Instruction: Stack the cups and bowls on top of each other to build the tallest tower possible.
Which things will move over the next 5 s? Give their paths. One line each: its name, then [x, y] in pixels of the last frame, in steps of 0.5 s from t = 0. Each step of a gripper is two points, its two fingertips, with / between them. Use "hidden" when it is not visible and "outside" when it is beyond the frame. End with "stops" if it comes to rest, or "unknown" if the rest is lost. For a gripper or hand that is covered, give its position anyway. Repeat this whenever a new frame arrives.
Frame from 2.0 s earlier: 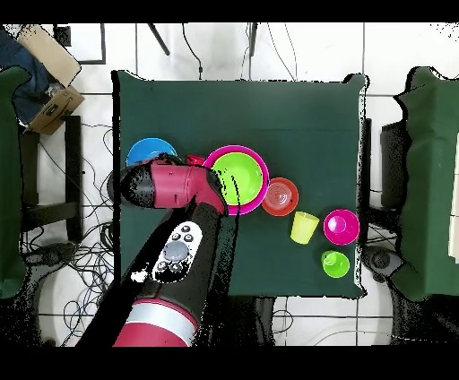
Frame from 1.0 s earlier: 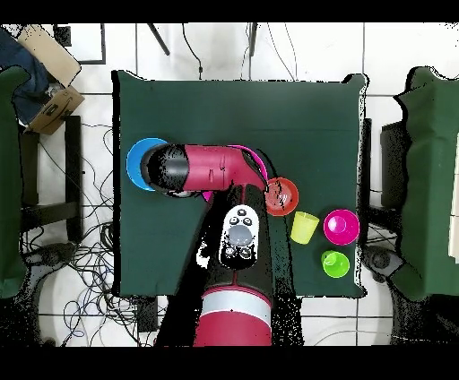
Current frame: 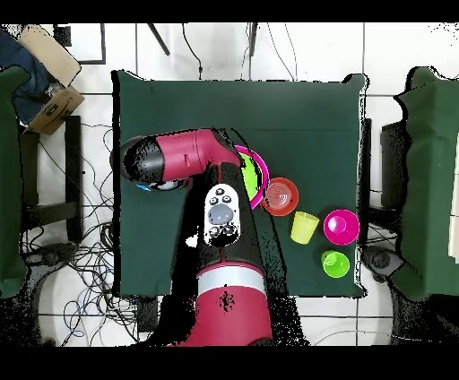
gripper: [176, 160]/[191, 160] [170, 164]/[184, 163] [164, 166]/[178, 165] [148, 144]/[163, 142] [152, 135]/[167, 133] [170, 135]/[185, 135] [166, 142]/[181, 141] [157, 147]/[172, 145] [167, 146]/[181, 145] [181, 145]/[195, 144] [175, 144]/[189, 143]

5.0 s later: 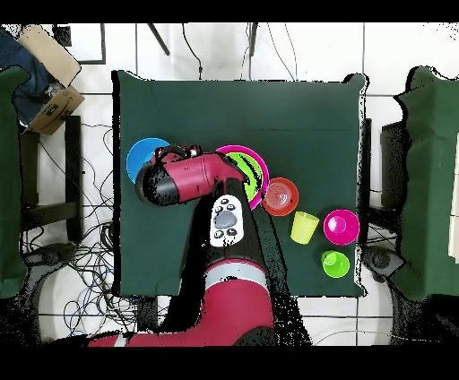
gripper: [175, 144]/[189, 143] [170, 147]/[184, 146] [175, 143]/[189, 142] [175, 133]/[190, 132] [175, 133]/[189, 131] [178, 132]/[193, 131] [181, 142]/[195, 140] [182, 150]/[195, 149] [178, 152]/[191, 151] [181, 152]/[194, 151] [182, 150]/[195, 148]

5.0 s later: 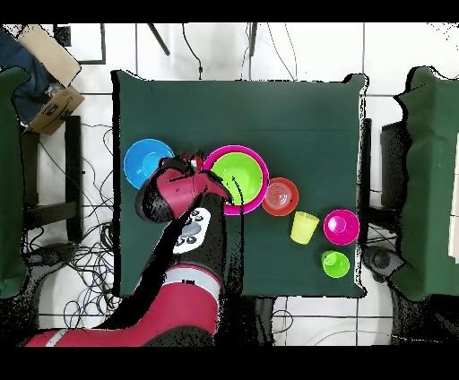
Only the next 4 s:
gripper: [182, 151]/[195, 149] [181, 142]/[194, 140] [173, 135]/[187, 134] [167, 134]/[181, 133] [175, 137]/[189, 137] [189, 151]/[203, 152] [187, 143]/[201, 143] [184, 116]/[198, 115] [200, 105]/[215, 105]

